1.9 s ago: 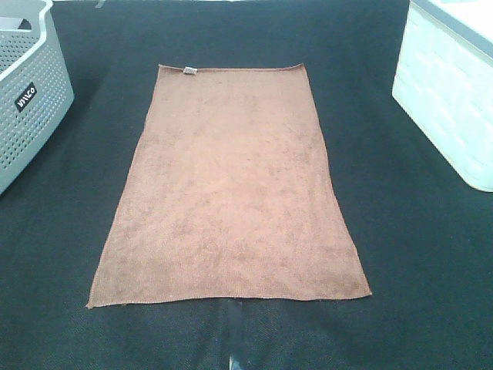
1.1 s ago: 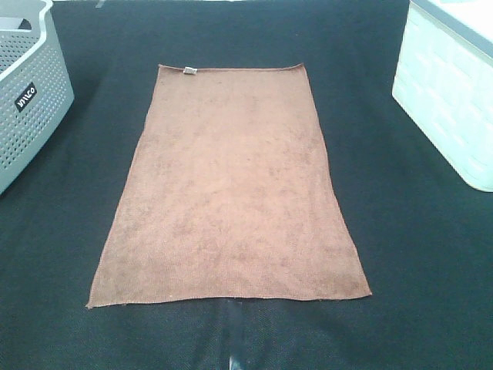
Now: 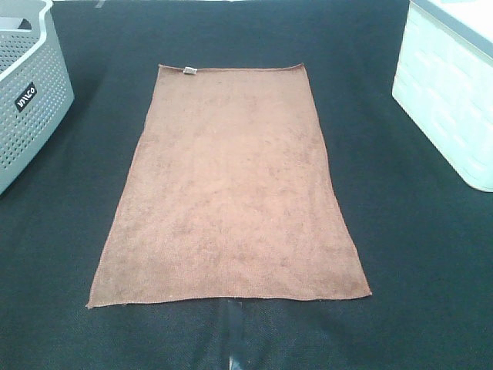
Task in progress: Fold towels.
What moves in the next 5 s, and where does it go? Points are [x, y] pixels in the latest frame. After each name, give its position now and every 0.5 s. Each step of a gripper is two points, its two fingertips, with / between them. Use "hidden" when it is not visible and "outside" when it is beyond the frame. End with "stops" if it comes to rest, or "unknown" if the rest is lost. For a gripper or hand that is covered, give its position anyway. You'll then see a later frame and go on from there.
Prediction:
left gripper: outside outside outside outside outside outside [80, 264]/[37, 290] [103, 266]/[63, 290] [138, 261]/[103, 279] [139, 265]/[113, 276] [120, 276]/[106, 283]
right gripper: outside outside outside outside outside outside [385, 251]/[448, 271] [359, 266]/[416, 283] [334, 261]/[372, 275] [332, 257]/[356, 267] [342, 263]/[355, 269]

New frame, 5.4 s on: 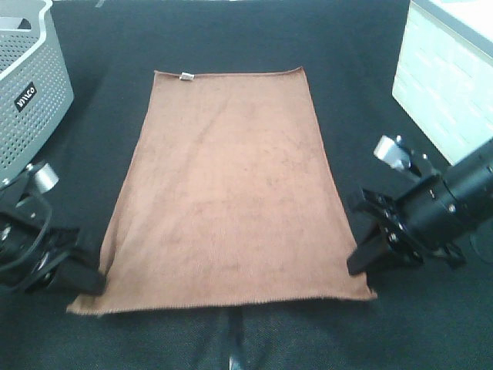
peach-brown towel: [229, 201] [227, 232] [225, 204] [225, 165] [226, 146] [227, 135] [227, 132] [227, 135] stops
left gripper: [104, 285]/[99, 288] [86, 330]/[83, 334] [97, 254]/[94, 259] [120, 152]/[117, 156] [143, 97]/[140, 101] [154, 78]/[151, 81] [157, 80]/[149, 85] [159, 84]/[139, 94] [159, 90]/[127, 104] [147, 119]/[111, 135] [138, 150]/[100, 167]
right gripper: [349, 267]/[354, 271] [368, 317]/[373, 321] [356, 242]/[360, 246] [332, 138]/[336, 141] [315, 95]/[319, 98] [306, 84]/[310, 87] [303, 86]/[312, 90] [297, 91]/[321, 99] [293, 96]/[330, 107] [303, 114]/[343, 126] [313, 137]/[354, 150]

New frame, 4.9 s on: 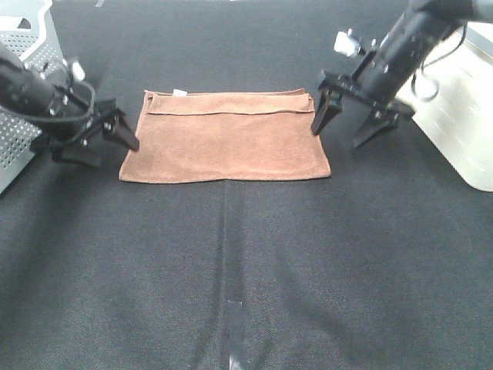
peach-brown towel: [227, 138] [227, 138] [227, 138] [225, 148] [223, 172] [222, 169] [221, 146] [221, 146] [222, 146] [220, 145] [209, 145]
left gripper: [138, 146]/[100, 164] [149, 154]/[113, 169] [150, 162]/[134, 169] [140, 184]/[136, 185] [123, 214]/[119, 216] [120, 193]/[116, 194] [127, 135]/[123, 136] [139, 134]/[123, 140] [152, 133]/[123, 144] [157, 131]/[123, 144] [134, 128]/[121, 134]
right gripper: [314, 133]/[355, 146] [304, 150]/[342, 163] [305, 160]/[322, 165] [314, 170]/[319, 170] [327, 201]/[331, 201] [326, 185]/[331, 185] [317, 129]/[321, 129] [309, 125]/[326, 131] [302, 122]/[331, 132] [296, 120]/[334, 133] [296, 123]/[334, 137]

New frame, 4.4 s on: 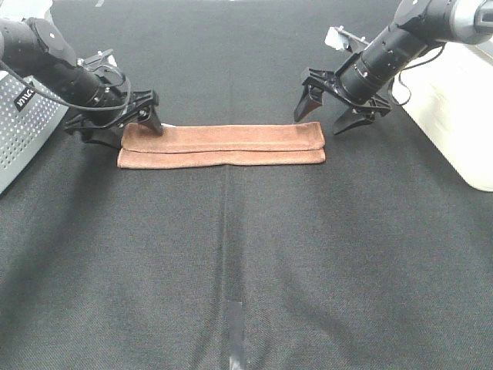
peach-brown towel: [222, 146] [211, 145] [205, 142] [209, 138] [232, 144] stops
left gripper: [162, 132]/[123, 146] [139, 129]/[121, 136] [141, 116]/[136, 118] [183, 90]/[177, 94] [245, 118]/[236, 124] [233, 75]/[206, 100] [186, 12]/[156, 47] [182, 22]/[152, 54] [182, 40]/[149, 64] [180, 54]/[144, 69] outside
right gripper: [296, 119]/[334, 133] [296, 122]/[334, 136] [296, 123]/[335, 138] [298, 119]/[337, 134] [303, 87]/[345, 103] [283, 78]/[322, 98] [249, 65]/[283, 92] [203, 101]/[242, 119] [251, 112]/[284, 132] [288, 87]/[324, 104] [305, 59]/[345, 74]

